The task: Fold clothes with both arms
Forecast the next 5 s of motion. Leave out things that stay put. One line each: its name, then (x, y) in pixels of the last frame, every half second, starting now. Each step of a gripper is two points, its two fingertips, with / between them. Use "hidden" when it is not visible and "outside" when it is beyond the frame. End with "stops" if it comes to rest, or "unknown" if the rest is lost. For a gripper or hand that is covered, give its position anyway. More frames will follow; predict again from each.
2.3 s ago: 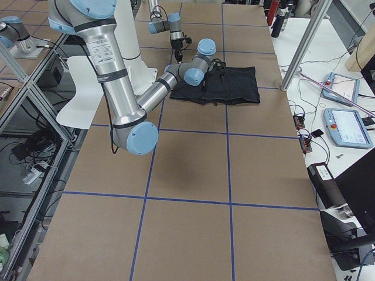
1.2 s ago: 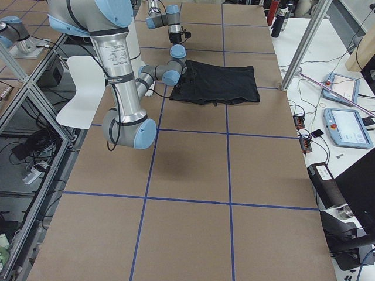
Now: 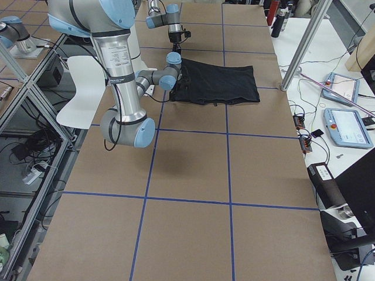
black garment: (214, 83) (214, 83) (214, 83) (214, 83) (214, 83) (214, 83) (214, 83) (213, 83) (210, 83) (206, 83) (201, 84)
robot's left gripper: (178, 63)/(178, 63) (178, 63)/(178, 63) (178, 63)/(178, 63) (178, 62)/(178, 62) (178, 62)/(178, 62) (178, 62)/(178, 62) (178, 62)/(178, 62) (178, 61)/(178, 61) (176, 60)/(176, 60) (169, 61)/(169, 61) (162, 60)/(162, 60)
robot's right gripper: (178, 91)/(173, 100) (178, 91)/(174, 100) (177, 92)/(174, 100) (177, 92)/(173, 100) (177, 93)/(173, 102) (177, 93)/(173, 101) (175, 96)/(175, 97) (176, 95)/(176, 96) (168, 92)/(167, 92) (158, 89)/(158, 89) (157, 87)/(157, 87)

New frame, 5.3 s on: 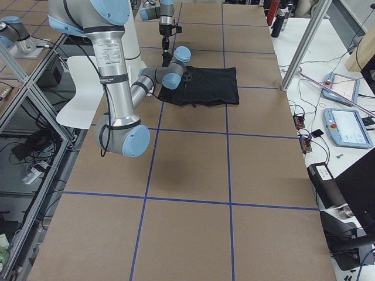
black garment: (198, 84) (205, 84) (212, 84) (216, 84) stops
robot's left gripper: (164, 57)/(164, 57) (190, 55)/(190, 55) (218, 54)/(218, 54) (224, 54)/(224, 54) (226, 56)/(226, 56) (227, 53)/(231, 53) (227, 49)/(233, 50) (226, 49)/(230, 50) stops
robot's right gripper: (166, 86)/(166, 86) (189, 85)/(189, 85) (210, 88)/(209, 88) (220, 88)/(220, 88) (223, 87)/(223, 87) (230, 87)/(226, 94) (232, 80)/(226, 91) (228, 78)/(226, 89) (224, 78)/(226, 89) (219, 81)/(222, 91) (217, 85)/(218, 88)

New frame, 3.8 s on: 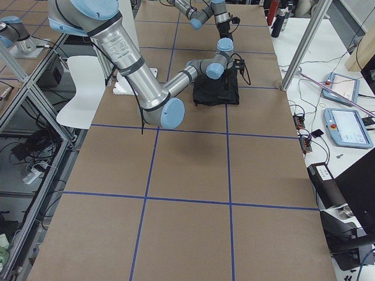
robot's left gripper: (225, 49)/(230, 50) (225, 49)/(230, 50) (225, 49)/(230, 50) (226, 49)/(230, 50) (226, 49)/(230, 50) (225, 48)/(230, 50) (225, 48)/(229, 50) (228, 44)/(232, 46) (235, 28)/(236, 30) (235, 13)/(235, 17) outside/(232, 5)
robot's right gripper: (225, 79)/(226, 90) (222, 80)/(224, 90) (217, 81)/(219, 90) (218, 88)/(218, 88) (219, 90)/(219, 90) (226, 92)/(226, 92) (234, 94)/(234, 94) (242, 92)/(242, 92) (248, 92)/(249, 99) (245, 109)/(250, 122) (233, 140)/(240, 156)

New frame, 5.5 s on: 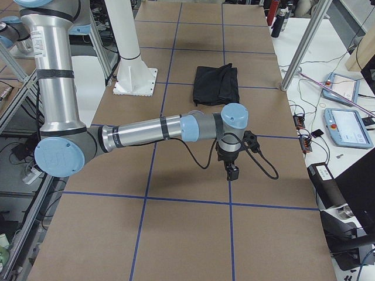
robot's left gripper: outside/(227, 0) outside/(224, 2) outside/(215, 3) outside/(205, 1) outside/(203, 2) outside/(203, 2) outside/(204, 2) outside/(204, 1) stops
robot's right gripper: (219, 163)/(228, 180) (204, 183)/(210, 202) (198, 188)/(203, 208) (198, 182)/(202, 203) (198, 182)/(201, 202) (198, 181)/(200, 202) (203, 171)/(204, 191) stops

